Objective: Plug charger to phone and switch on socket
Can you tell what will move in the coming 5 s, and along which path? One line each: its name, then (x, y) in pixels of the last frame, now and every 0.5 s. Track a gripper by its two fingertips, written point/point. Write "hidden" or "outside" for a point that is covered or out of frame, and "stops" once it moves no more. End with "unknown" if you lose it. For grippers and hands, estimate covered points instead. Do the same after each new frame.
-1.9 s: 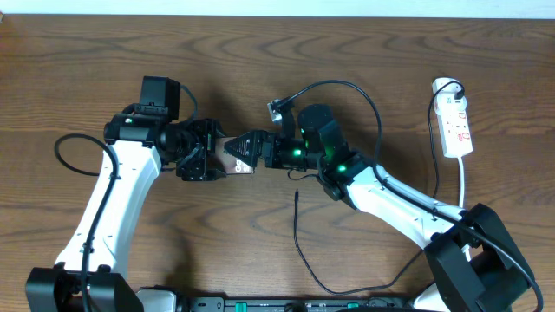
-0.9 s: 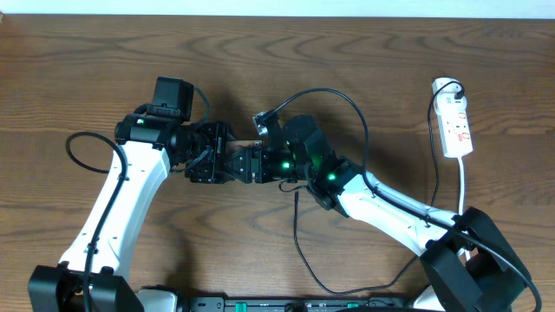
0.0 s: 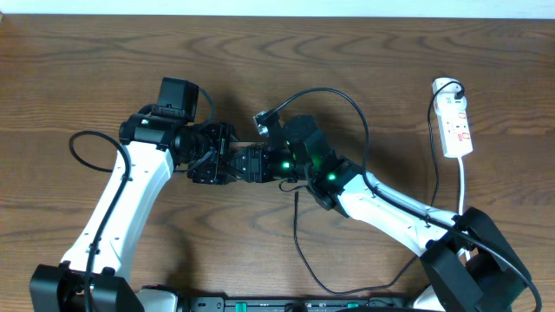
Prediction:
Galaxy smartphone: (238, 160) (238, 160) (239, 160) (239, 160) (241, 161) (249, 159) (265, 152) (286, 140) (297, 127) (297, 119) (282, 116)
robot's left gripper: (236, 176)/(240, 143) (236, 175)/(240, 143) (236, 175)/(240, 143) (236, 175)/(240, 142) (236, 175)/(241, 142) (236, 178)/(245, 140) (222, 174)/(237, 136) (214, 158)/(235, 126) (235, 150)/(252, 121) (245, 148)/(255, 117) (247, 140)/(251, 107)
robot's right gripper: (225, 163)/(235, 162) (227, 162)/(235, 162) (232, 163)/(235, 162) (234, 162)/(235, 162) (235, 162)/(236, 162) (244, 160)/(244, 160) (263, 154)/(264, 154) (282, 141)/(283, 141) (301, 128)/(301, 129) (302, 115)/(303, 116) (294, 108)/(294, 108)

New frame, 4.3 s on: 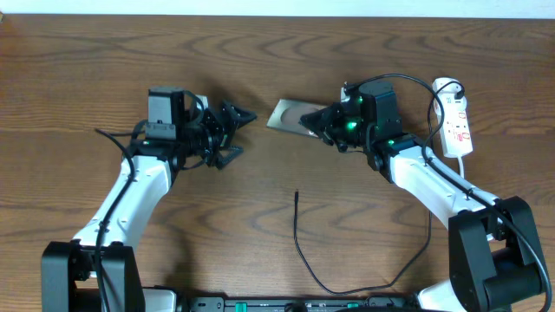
Galaxy smartphone: (303, 120) (288, 117) (273, 114) (265, 119) (258, 124) (256, 126) (253, 129) (252, 128) (250, 128) stops
robot's left gripper: (243, 146)/(256, 117) (248, 139)/(253, 107) (244, 138)/(247, 104) (236, 133)/(239, 100) (234, 127)/(236, 94) (235, 127)/(235, 93) (236, 125)/(234, 99) (235, 118)/(235, 107) (235, 117)/(235, 108) (235, 117)/(235, 115) (235, 120)/(235, 118)
robot's right gripper: (303, 119)/(303, 119) (302, 111)/(303, 111) (276, 113)/(276, 114) (260, 119)/(260, 119) (255, 122)/(255, 123) (254, 123)/(254, 124) (248, 127)/(248, 128) (248, 127)/(248, 127) (246, 128)/(246, 128) (245, 127)/(245, 128) (244, 120)/(246, 135)

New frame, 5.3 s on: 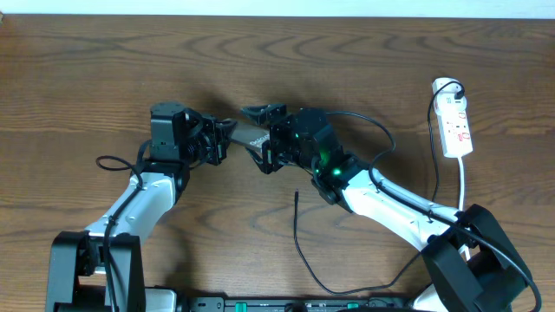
Galaxy smartphone: (243, 133) (235, 132) (222, 137) (210, 143) (198, 147) (193, 146) stops
robot's left gripper: (235, 125)/(235, 123) (224, 122)/(224, 121) (195, 110)/(195, 109) (202, 116)/(203, 116) (205, 122)/(205, 123) (197, 122)/(197, 122) (191, 122)/(191, 122) stops
robot's right gripper: (244, 110)/(247, 145) (246, 109)/(253, 146) (265, 109)/(280, 140) (266, 113)/(292, 127) (281, 127)/(316, 129) (283, 158)/(320, 157) (281, 179)/(311, 182) (281, 188)/(310, 191) (287, 194)/(307, 196) (289, 197)/(308, 200) (286, 199)/(305, 201)

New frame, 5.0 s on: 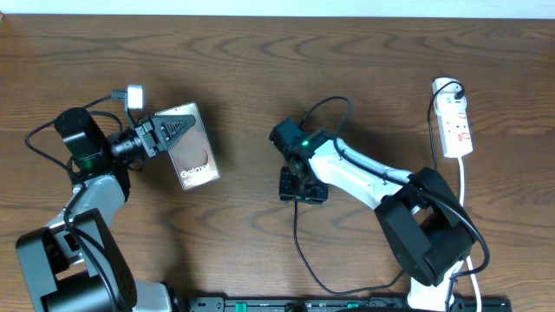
black charger cable: (415, 258) (415, 258) (415, 258) (415, 258) (415, 258) (415, 259) (414, 261) (413, 264) (412, 267) (419, 271) (425, 274)
robot's right gripper: (286, 199)/(305, 201) (285, 202)/(302, 204) (289, 202)/(298, 203) (292, 203)/(296, 203) (294, 203)/(294, 203) (294, 204)/(294, 204) (287, 201)/(287, 201) (268, 214)/(268, 214) (259, 220)/(259, 220) (298, 218)/(298, 218) (307, 225)/(307, 225)

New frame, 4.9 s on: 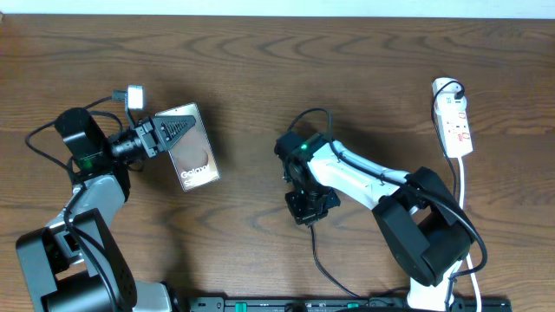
Galaxy smartphone: (188, 146) (188, 146) (188, 145) (184, 135) (182, 130) (181, 127) (193, 125) stops
black charger cable: (425, 274) (423, 275) (417, 273) (395, 259) (378, 247) (378, 248) (373, 246) (371, 245) (368, 244) stops
robot's left gripper: (191, 122)/(192, 123) (192, 123)/(192, 123) (191, 123)/(192, 123) (188, 115)/(188, 115) (184, 104)/(184, 105) (181, 100)/(182, 100) (194, 99)/(194, 99) (191, 93)/(191, 93) (194, 94)/(194, 94) stops
robot's right gripper: (308, 223)/(308, 223) (302, 229)/(302, 229) (274, 224)/(274, 224) (248, 204)/(248, 204) (238, 181)/(238, 181) (238, 186)/(238, 186) (232, 183)/(232, 183) (230, 180)/(230, 180) (226, 183)/(226, 183) (223, 185)/(223, 185) (220, 180)/(220, 180)

